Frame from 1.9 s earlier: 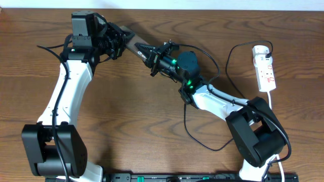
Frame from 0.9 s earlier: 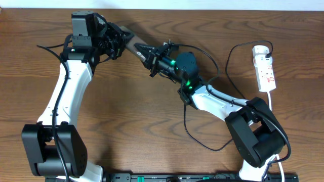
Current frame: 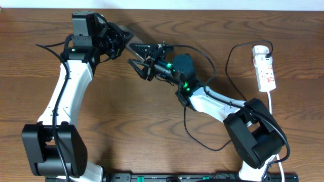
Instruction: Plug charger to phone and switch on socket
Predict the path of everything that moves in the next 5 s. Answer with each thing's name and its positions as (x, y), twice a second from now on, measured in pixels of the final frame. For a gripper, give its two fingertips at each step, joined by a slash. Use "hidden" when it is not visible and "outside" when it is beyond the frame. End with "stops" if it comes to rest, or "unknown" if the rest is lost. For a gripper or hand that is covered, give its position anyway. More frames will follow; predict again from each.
bronze Galaxy smartphone: (132, 43) (121, 43) (109, 42) (100, 42) (112, 48) (129, 55) stops
robot's left gripper: (132, 35)/(132, 34) (130, 35)/(130, 34) (104, 33)/(105, 32) (96, 31)/(96, 30) (109, 35)/(109, 34) (133, 45)/(133, 44) stops
robot's right gripper: (131, 45)/(129, 59) (131, 42)/(130, 62) (137, 42)/(138, 59) (145, 60)/(153, 74) (162, 78)/(181, 85) (182, 95)/(205, 97) (180, 105)/(199, 106) (179, 112)/(195, 114) (179, 113)/(194, 115) (179, 111)/(191, 113) (181, 111)/(190, 112)

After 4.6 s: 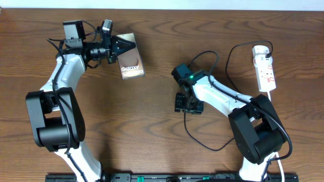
bronze Galaxy smartphone: (130, 56) (130, 56) (130, 56) (130, 56) (130, 56) (129, 56) (129, 55) (129, 55) (121, 52) (113, 50) (111, 49)
black charging cable: (243, 112) (243, 112) (243, 112) (243, 112) (243, 112) (237, 110) (228, 106) (219, 103) (213, 102) (208, 102) (207, 103)
robot's left gripper: (134, 45)/(134, 45) (134, 45)/(134, 45) (134, 45)/(134, 45) (134, 45)/(134, 45) (134, 45)/(134, 45) (134, 45)/(134, 45) (134, 45)/(134, 45) (134, 44)/(134, 43) (123, 41)/(123, 41) (115, 38)/(115, 37) (115, 38)/(115, 37)
robot's right gripper: (179, 111)/(191, 113) (181, 111)/(190, 112) (183, 111)/(188, 112) (184, 112)/(187, 112) (186, 112)/(186, 112) (189, 110)/(189, 110) (170, 84)/(170, 84) (142, 90)/(142, 90) (132, 94)/(132, 94) (129, 94)/(129, 94) (128, 94)/(128, 94)

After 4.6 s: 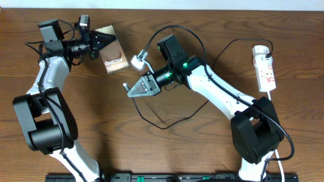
bronze Galaxy smartphone: (111, 49) (111, 49) (111, 50) (111, 47) (110, 43) (110, 43) (110, 43) (113, 43) stops
robot's left gripper: (115, 38)/(115, 37) (115, 38)/(115, 37) (115, 38)/(115, 37) (114, 36)/(114, 35) (112, 31)/(112, 31) (112, 31)/(112, 31) (112, 31)/(112, 31) (116, 32)/(116, 31) stops
robot's right gripper: (129, 94)/(129, 94) (127, 94)/(127, 94) (130, 86)/(130, 86) (128, 82)/(128, 82) (128, 78)/(128, 78) (128, 78)/(128, 78) (127, 76)/(127, 76) stops

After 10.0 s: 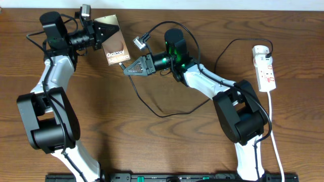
bronze Galaxy smartphone: (112, 40) (112, 39) (112, 38) (111, 37) (110, 36) (109, 35) (110, 36) (103, 35) (99, 35) stops
black charging cable: (208, 100) (208, 100) (208, 100) (208, 100) (208, 100) (205, 100) (202, 99) (203, 98) (203, 98) (200, 99) (199, 99)
robot's left gripper: (118, 28)/(118, 28) (117, 27)/(117, 26) (117, 26)/(117, 25) (116, 25)/(116, 24) (115, 24)/(115, 23) (113, 23)/(113, 23) (113, 24)/(113, 23) (108, 24)/(108, 23) (102, 24)/(102, 23) stops
robot's right gripper: (125, 71)/(125, 71) (125, 69)/(125, 69) (125, 68)/(125, 68) (127, 65)/(127, 65) (127, 64)/(127, 64) (123, 64)/(123, 64) (120, 66)/(120, 66) (124, 60)/(124, 60) (124, 61)/(124, 61) (118, 66)/(118, 66) (118, 65)/(118, 65)

